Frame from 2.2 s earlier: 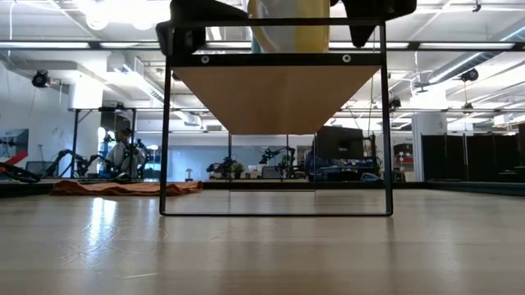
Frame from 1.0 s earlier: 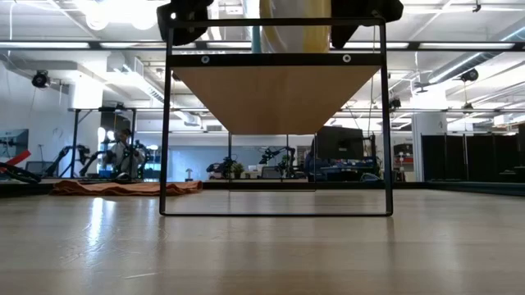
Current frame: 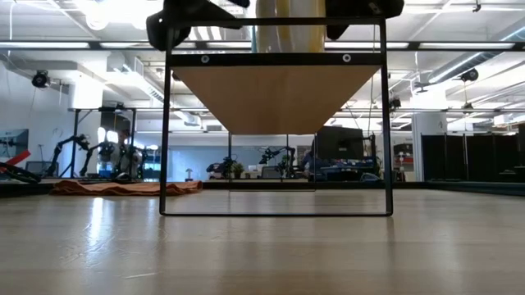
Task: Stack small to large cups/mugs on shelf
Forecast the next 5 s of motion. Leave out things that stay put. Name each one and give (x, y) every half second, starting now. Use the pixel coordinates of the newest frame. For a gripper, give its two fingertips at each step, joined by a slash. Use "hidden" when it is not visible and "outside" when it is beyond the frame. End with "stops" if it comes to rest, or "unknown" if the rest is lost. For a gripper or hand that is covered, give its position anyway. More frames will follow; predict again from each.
yellow mug: (290, 25) (291, 25) (292, 25) (292, 25) (292, 25) (292, 25) (292, 25) (286, 25) (280, 25) (280, 25) (276, 25)
robot's left gripper: (238, 26)/(244, 9) (244, 40)/(250, 29) (241, 45)/(247, 34) (211, 6)/outside outside outside (268, 29)/(275, 13) (252, 29)/(259, 15) (246, 26)/(253, 12) (239, 23)/(246, 9) (238, 18)/(245, 4)
robot's right gripper: (334, 38)/(334, 38) outside outside outside (333, 29)/(334, 29) (332, 50)/(332, 50) (315, 48)/(316, 48) (315, 43)/(316, 43) (309, 35)/(309, 36) (313, 34)/(313, 34) (309, 33)/(309, 33)

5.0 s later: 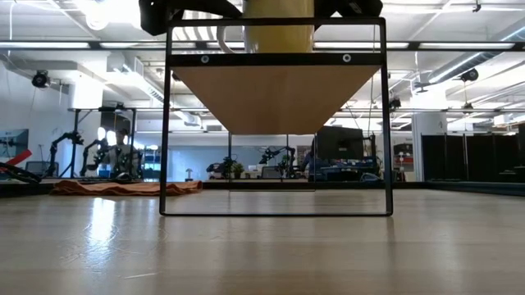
robot's left gripper: (238, 18)/(245, 4) (237, 18)/(244, 4) (236, 16)/(243, 3) outside outside outside outside (134, 37)/(128, 25) (136, 59)/(132, 48) (135, 78)/(133, 68) (132, 92)/(131, 83)
robot's right gripper: (309, 33)/(309, 33) (301, 31)/(302, 31) (317, 41)/(317, 41) outside outside outside outside (363, 27)/(363, 27) (397, 32)/(397, 32) (427, 28)/(427, 28) (414, 50)/(413, 50)

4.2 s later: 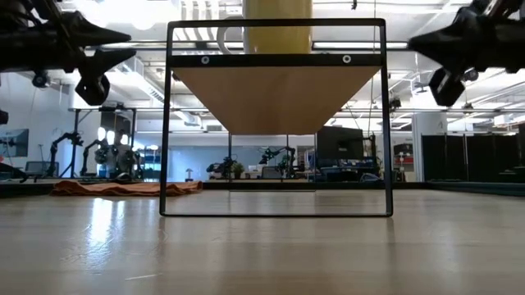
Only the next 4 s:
robot's left gripper: (136, 57)/(133, 46) (132, 90)/(131, 81) (133, 92)/(131, 83) stops
robot's right gripper: (407, 45)/(407, 45) (422, 36)/(422, 36) (412, 57)/(412, 57) (407, 75)/(407, 76) stops

